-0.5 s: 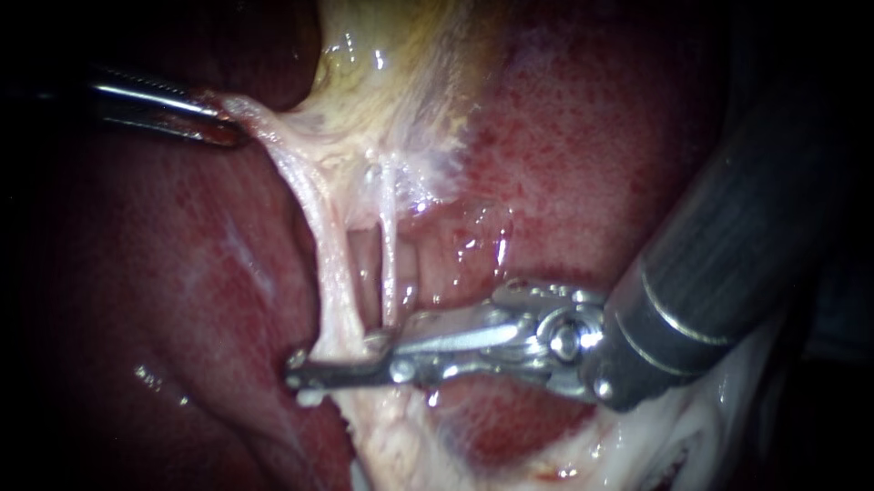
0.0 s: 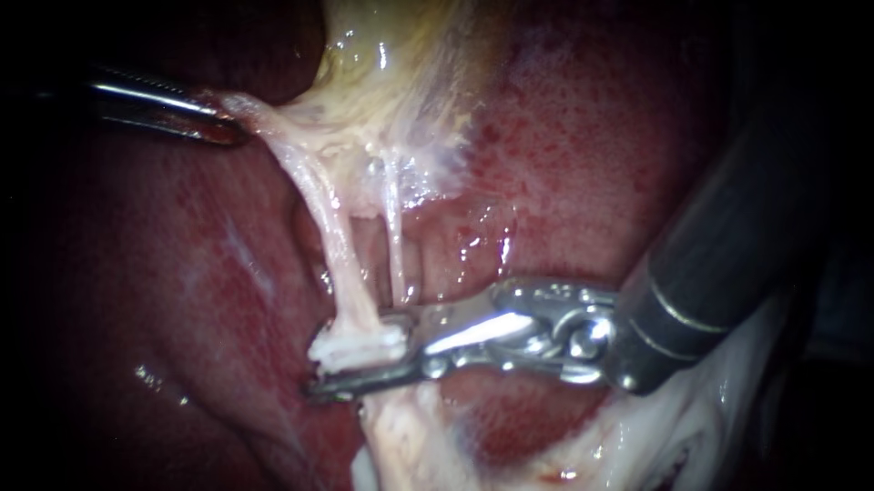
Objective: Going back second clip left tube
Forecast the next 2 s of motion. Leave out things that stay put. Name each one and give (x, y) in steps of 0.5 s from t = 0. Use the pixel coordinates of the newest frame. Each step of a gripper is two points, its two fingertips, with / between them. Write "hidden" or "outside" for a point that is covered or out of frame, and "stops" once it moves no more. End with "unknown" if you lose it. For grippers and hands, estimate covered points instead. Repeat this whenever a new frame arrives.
white surgical clip: (358, 346) (354, 346) (354, 347) (368, 353) (381, 356)
gallbladder with pale tubes: (380, 147) (379, 147) (380, 149) (391, 154) (403, 157)
left gripper: (235, 108)/(244, 136) (232, 109)/(242, 137) (236, 113)/(246, 142) (261, 134)/(269, 162) (285, 157)/(292, 184)
right gripper: (321, 341)/(306, 394) (414, 297)/(409, 373) (501, 254)/(501, 344) (550, 229)/(548, 322) (553, 230)/(552, 323)

